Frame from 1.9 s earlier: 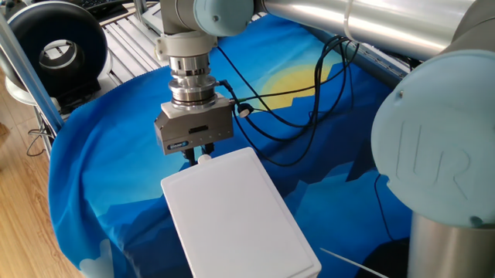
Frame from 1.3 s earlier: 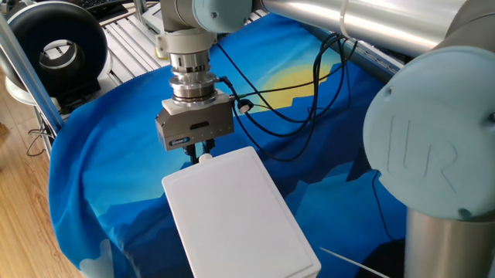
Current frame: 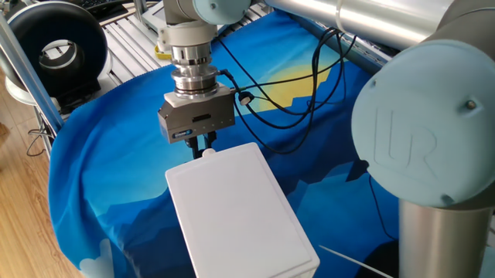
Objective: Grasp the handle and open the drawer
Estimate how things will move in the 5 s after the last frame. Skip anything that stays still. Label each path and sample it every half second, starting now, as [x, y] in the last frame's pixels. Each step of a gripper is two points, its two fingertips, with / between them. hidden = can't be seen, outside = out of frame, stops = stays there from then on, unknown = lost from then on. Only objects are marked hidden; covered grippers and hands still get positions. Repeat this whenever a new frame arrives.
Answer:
gripper: [202, 161]/[205, 160] [202, 159]/[205, 158] [201, 159]/[204, 158] [199, 157]/[202, 156] [198, 156]/[201, 155] [196, 156]/[199, 155] [197, 155]/[200, 154] stops

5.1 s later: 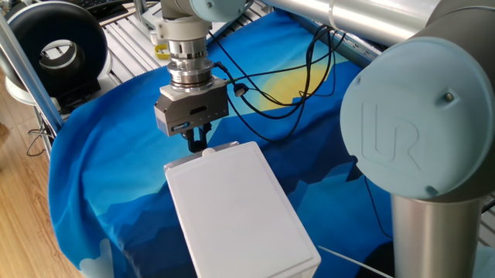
translucent gray drawer: [231, 210] [231, 209] [232, 208] [230, 206] [228, 204] [228, 203] [227, 202] [227, 202] [230, 205] [228, 200] [225, 196]
gripper: [197, 152]/[200, 151] [197, 151]/[200, 150] [197, 150]/[200, 149] [195, 148]/[198, 147] [192, 146]/[195, 145] [192, 145]/[195, 144] [192, 143]/[194, 142] [191, 143]/[194, 142] [187, 149]/[203, 142] [180, 148]/[204, 137] [171, 144]/[201, 130]

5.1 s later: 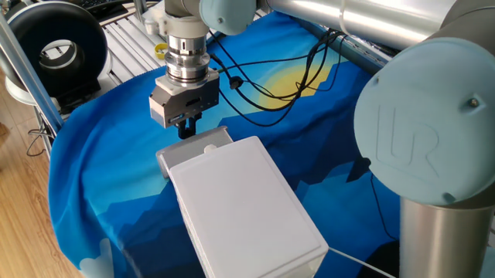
gripper: [170, 144]/[201, 130] [168, 144]/[199, 131] [161, 145]/[204, 131] [166, 150]/[210, 136] [169, 146]/[204, 136] [162, 145]/[206, 132] stops

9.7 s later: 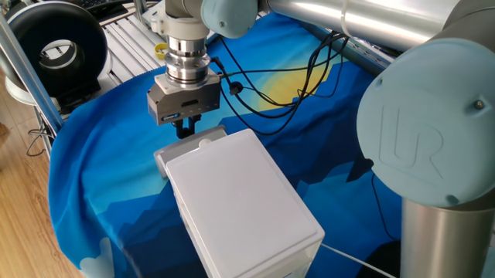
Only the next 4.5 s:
gripper: [167, 142]/[202, 132] [166, 142]/[201, 133] [167, 143]/[202, 133] [167, 143]/[202, 133] [192, 138]/[195, 137] [162, 143]/[207, 132] [170, 140]/[192, 136] [184, 141]/[191, 139] [156, 145]/[201, 136] [158, 144]/[194, 137]

